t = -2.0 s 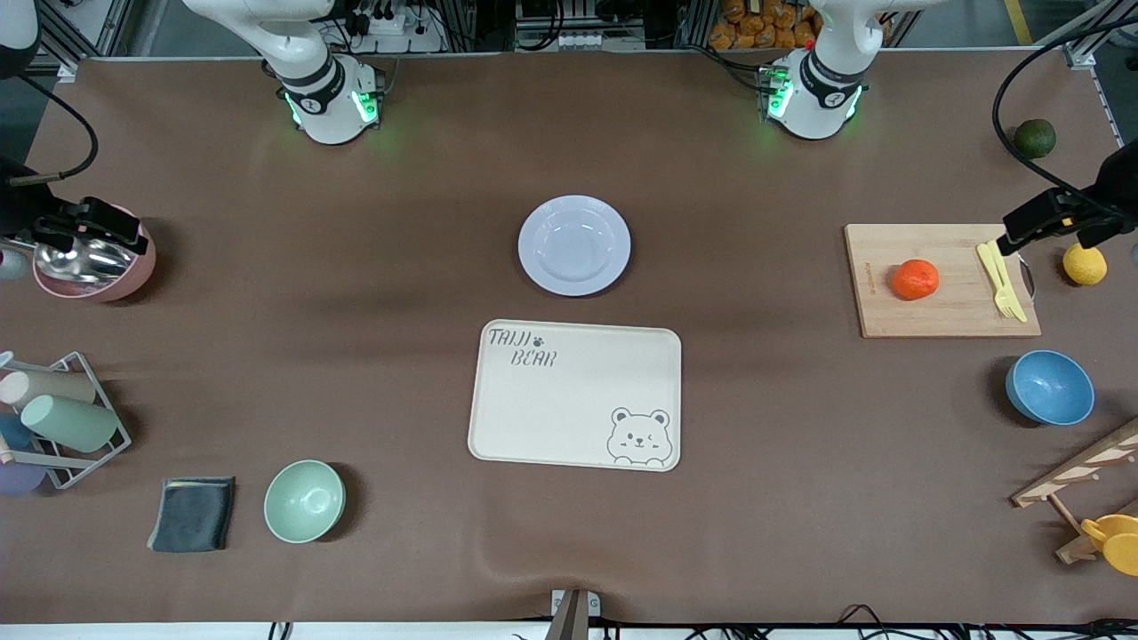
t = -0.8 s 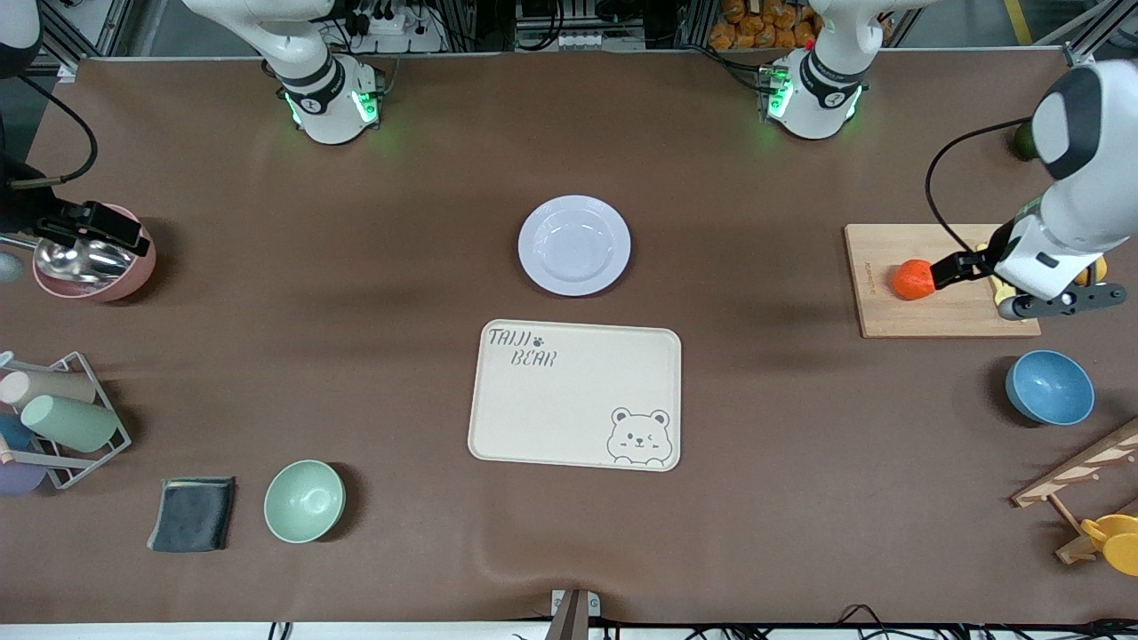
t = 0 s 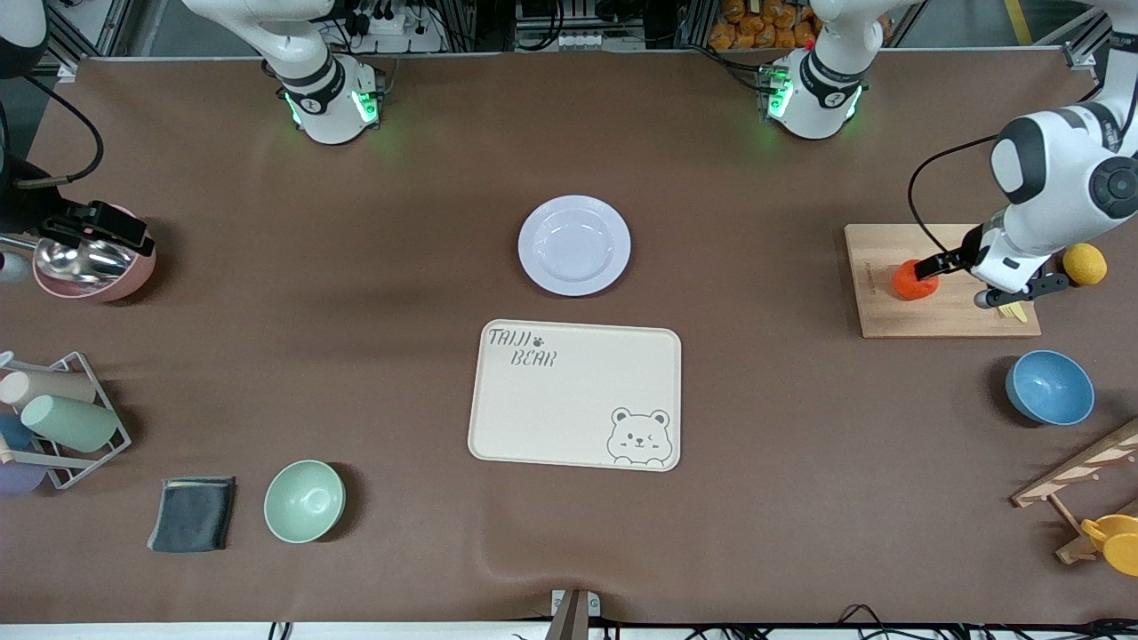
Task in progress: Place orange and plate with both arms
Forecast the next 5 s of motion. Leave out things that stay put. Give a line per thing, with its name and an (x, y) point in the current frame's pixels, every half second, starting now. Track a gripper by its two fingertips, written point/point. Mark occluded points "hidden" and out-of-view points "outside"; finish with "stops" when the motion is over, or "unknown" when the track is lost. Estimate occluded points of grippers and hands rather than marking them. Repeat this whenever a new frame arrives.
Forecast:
orange: (914, 279) (914, 279) (913, 282) (911, 291) (832, 283) (717, 263) hidden hidden hidden (574, 233) (574, 233)
robot's left gripper: (922, 277)/(967, 265) (905, 287)/(948, 275) (893, 293)/(935, 282) (897, 295)/(929, 287) (840, 307)/(875, 297) (662, 261)/(694, 244) (571, 234)/(600, 216) (566, 244)/(593, 227) (566, 266)/(603, 240) (673, 312)/(716, 279) (842, 375)/(892, 344)
robot's right gripper: (83, 243)/(149, 249) (84, 243)/(150, 249) (88, 243)/(154, 249) (89, 243)/(156, 249) (92, 244)/(159, 249) (93, 244)/(160, 249) (94, 244)/(160, 249) (128, 251)/(194, 253) (252, 281)/(313, 272) (329, 291)/(381, 281) (401, 288)/(445, 282)

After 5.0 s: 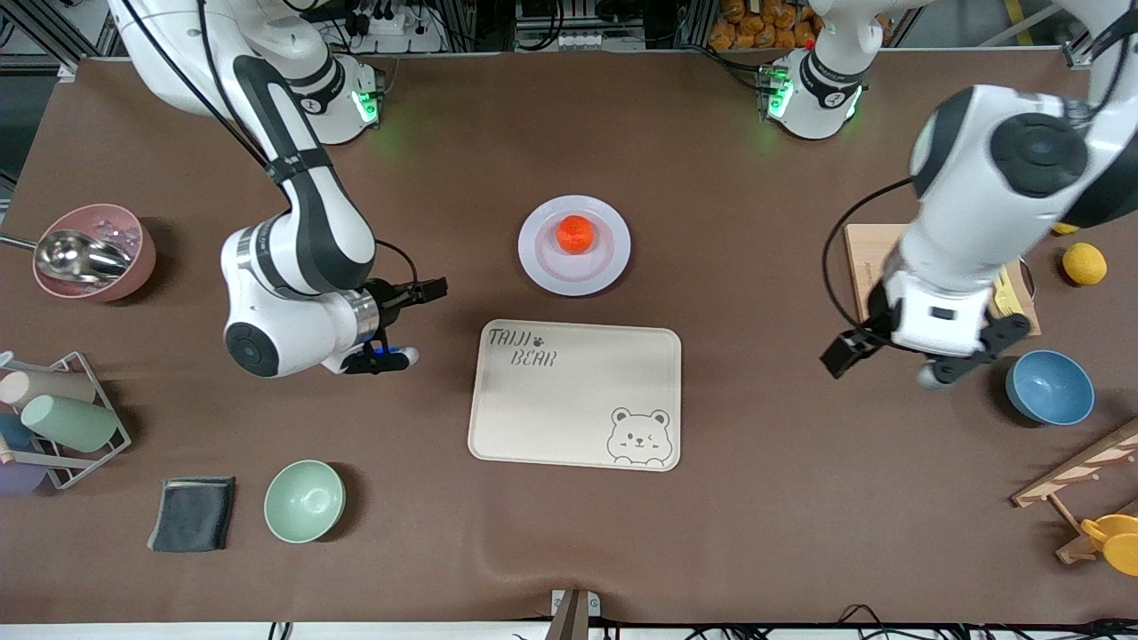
robot's left gripper: (838, 375)/(888, 344) (970, 331)/(1035, 313) (1014, 279)/(1081, 267) (1009, 254)/(1076, 242) (985, 240)/(1056, 231) (980, 238)/(1050, 230) (985, 242)/(1055, 234) (982, 243)/(1052, 235) (982, 236)/(1053, 228) (983, 221)/(1055, 214) (983, 221)/(1054, 213)
robot's right gripper: (400, 289)/(443, 283) (415, 274)/(455, 269) (436, 261)/(475, 255) (461, 249)/(499, 242) (483, 240)/(519, 234) (494, 245)/(525, 239) (500, 246)/(528, 239) (510, 247)/(535, 241) (524, 238)/(550, 233) (534, 235)/(554, 231) (546, 232)/(549, 232)

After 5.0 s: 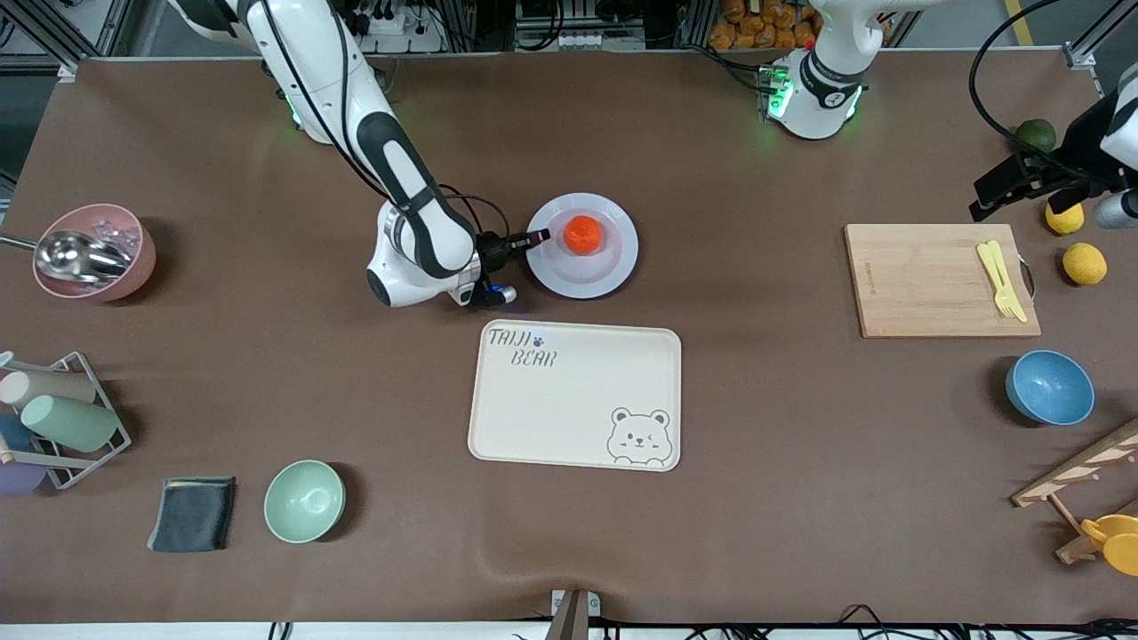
orange: (583, 233) (581, 240) (573, 248) (569, 282) (571, 315) (578, 346) (584, 366) stops
pale lavender plate: (581, 245) (580, 251) (571, 259) (566, 294) (567, 328) (575, 359) (581, 379) stops
robot's left gripper: (983, 221)/(1054, 213) (975, 219)/(1046, 213) (959, 217)/(1031, 213) stops
robot's right gripper: (546, 232)/(549, 232) (545, 236)/(547, 235) (536, 244)/(539, 244) (525, 277)/(527, 277) (533, 308)/(535, 308) (543, 337)/(545, 337) (546, 358)/(548, 358) stops

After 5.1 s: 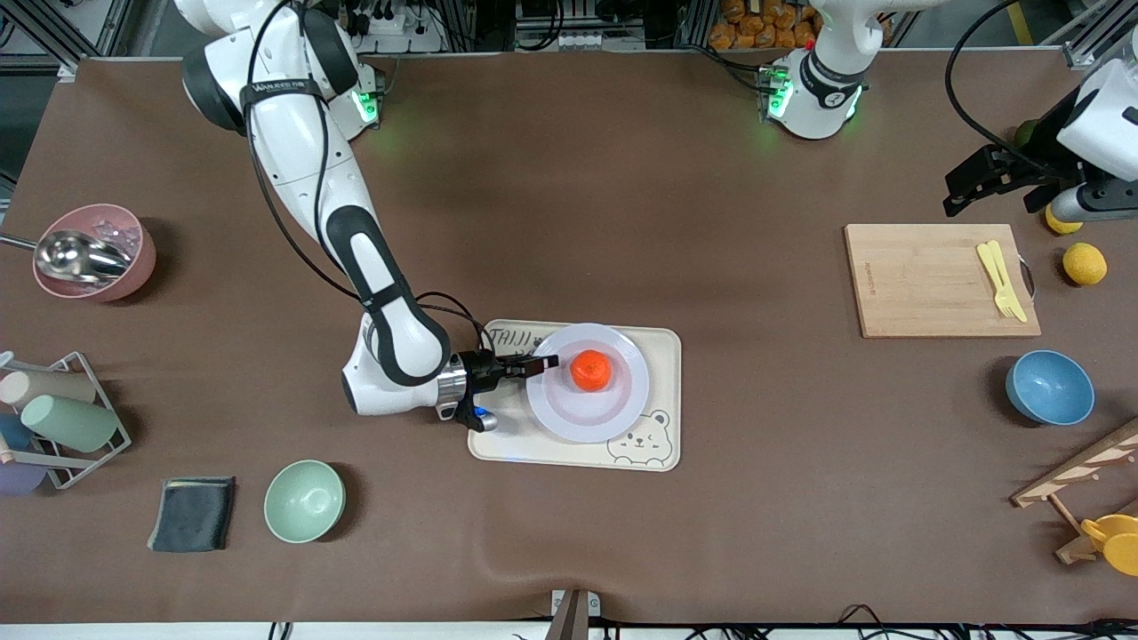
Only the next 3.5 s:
robot's right gripper: (552, 358)/(558, 359) (543, 358)/(565, 362) (538, 364)/(560, 367) (532, 365)/(555, 368) (464, 366)/(490, 361) (304, 355)/(346, 340) (140, 311)/(205, 296) (81, 240)/(148, 242)

